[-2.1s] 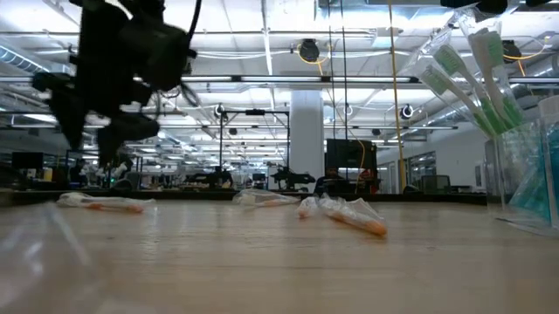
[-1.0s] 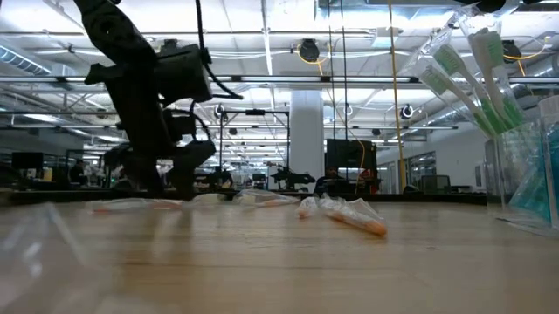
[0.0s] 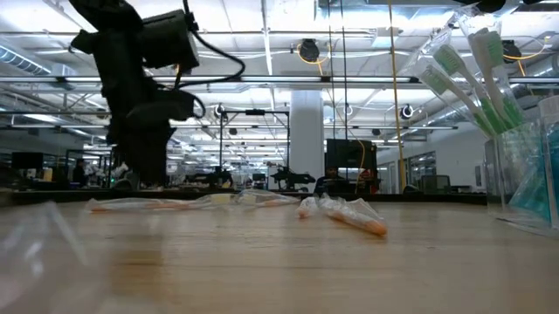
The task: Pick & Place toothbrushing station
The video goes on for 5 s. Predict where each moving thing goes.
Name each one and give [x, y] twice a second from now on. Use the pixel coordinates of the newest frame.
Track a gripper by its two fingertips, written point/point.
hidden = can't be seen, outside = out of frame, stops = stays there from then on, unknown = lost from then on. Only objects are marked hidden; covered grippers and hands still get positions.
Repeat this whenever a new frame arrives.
wrapped orange toothbrush: [161, 203] [161, 203] [170, 194] [228, 128] [307, 7] [325, 12] [330, 11] [330, 11] hidden hidden hidden
wrapped orange toothbrush: [266, 199] [266, 199] [269, 199] [279, 200] stops
robot's left gripper: [156, 185]/[167, 183] [139, 214]/[150, 217] [140, 217]/[145, 218] [221, 139]/[222, 138] outside [334, 13]/[335, 11] [335, 13]/[335, 11] [334, 9]/outside [323, 32]/[332, 12] [316, 55]/[326, 36] [316, 57]/[326, 37]
robot's right gripper: outside/[437, 1] outside/[437, 1] outside/[437, 1] outside outside outside outside outside outside outside outside

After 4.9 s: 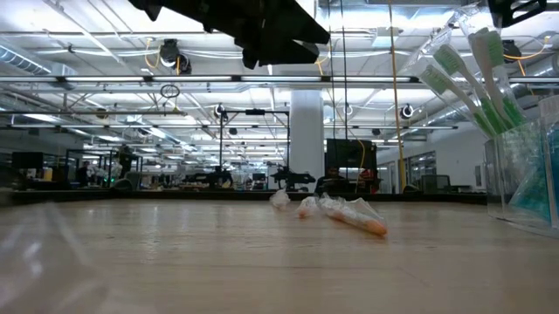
wrapped orange toothbrush: [279, 200] [279, 200] [279, 200] [279, 200] [284, 200] [291, 201] [291, 201] [281, 201] [231, 202] [172, 206] [175, 204]
robot's left gripper: [316, 57]/[326, 37] [315, 59]/[325, 40] [308, 70]/[321, 52] [275, 167]/[298, 156] [293, 193]/[314, 173] [306, 144]/[321, 141] [285, 162]/[298, 164] [271, 198]/[285, 205] [200, 208]/[223, 208] [189, 165]/[206, 148] [157, 215]/[187, 206]

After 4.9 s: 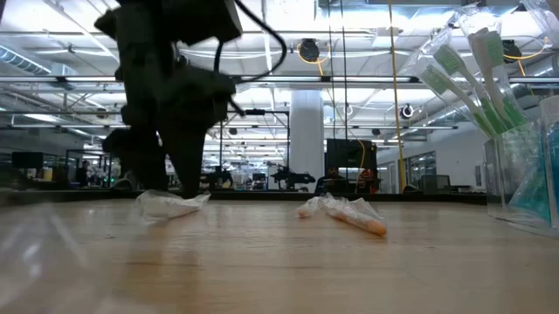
wrapped orange toothbrush: [172, 206] [187, 197] [195, 205] [195, 205] [195, 205] [196, 206] [221, 187] [289, 76] [336, 16] [344, 18] [358, 10]
robot's left gripper: [164, 199]/[191, 186] [177, 196]/[193, 190] [234, 164]/[234, 164] [228, 163]/[222, 165] [235, 165]/[200, 178] [214, 217]/[183, 224] [209, 219]/[205, 220] [296, 40]/[296, 40] [333, 16]/[333, 16] [336, 20]/[336, 19] [334, 30]/[335, 26]

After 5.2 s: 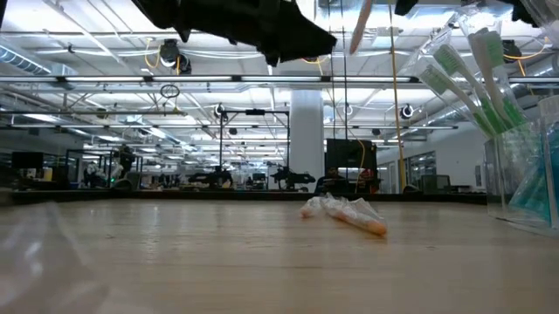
wrapped orange toothbrush: [368, 4] [420, 30] [473, 55] [497, 86] [499, 93] stops
robot's left gripper: [331, 47]/[334, 39] [312, 90]/[316, 82] [313, 102]/[319, 93] [319, 116]/[326, 109] [320, 114]/[327, 106] [320, 114]/[327, 106] [318, 114]/[326, 108] [316, 116]/[325, 110] [311, 122]/[322, 114] [292, 186]/[311, 181] [306, 199]/[329, 198]

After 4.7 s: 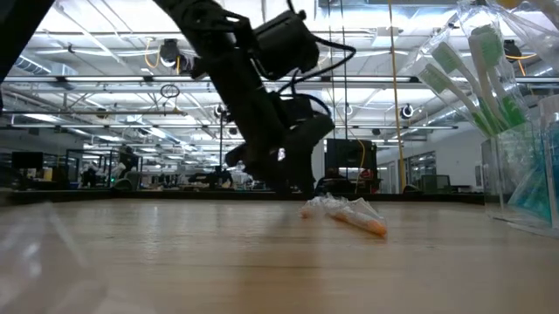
wrapped orange toothbrush: [314, 207] [307, 209] [297, 199] [287, 189] [295, 126] [307, 51] [314, 24] [317, 28] [320, 31] hidden hidden
wrapped orange toothbrush: [352, 215] [338, 214] stops
robot's left gripper: [290, 195]/[311, 193] [287, 210]/[309, 212] [265, 212]/[284, 217] [272, 208]/[274, 209] [303, 92]/[304, 92] [307, 32]/[306, 30] [307, 52]/[307, 51] [307, 53]/[307, 51] [305, 64]/[308, 50] [304, 72]/[309, 49] [298, 92]/[306, 72]
robot's right gripper: outside outside outside outside [405, 5]/[405, 5] [374, 35]/[374, 36] outside/[320, 15] [312, 5]/[312, 6] [319, 2]/[319, 2] outside outside

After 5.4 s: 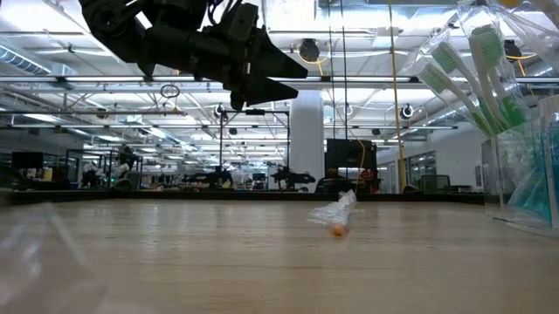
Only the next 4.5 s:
wrapped orange toothbrush: hidden [537, 17] [541, 28] [525, 68] [519, 82] stops
wrapped orange toothbrush: [338, 214] [338, 214] [338, 214] [338, 214] [338, 214] [338, 214] [335, 215] [301, 210] [275, 72] [291, 24]
robot's left gripper: [298, 92]/[306, 72] [298, 92]/[306, 72] [298, 92]/[306, 72] [297, 94]/[305, 74] [293, 106]/[304, 78] [329, 178]/[365, 163] [317, 214]/[350, 209] [303, 216]/[306, 216] [278, 72]/[279, 72] [293, 9]/[293, 8]
robot's right gripper: outside outside/[556, 2] outside outside outside outside outside outside outside [386, 5]/[380, 24]

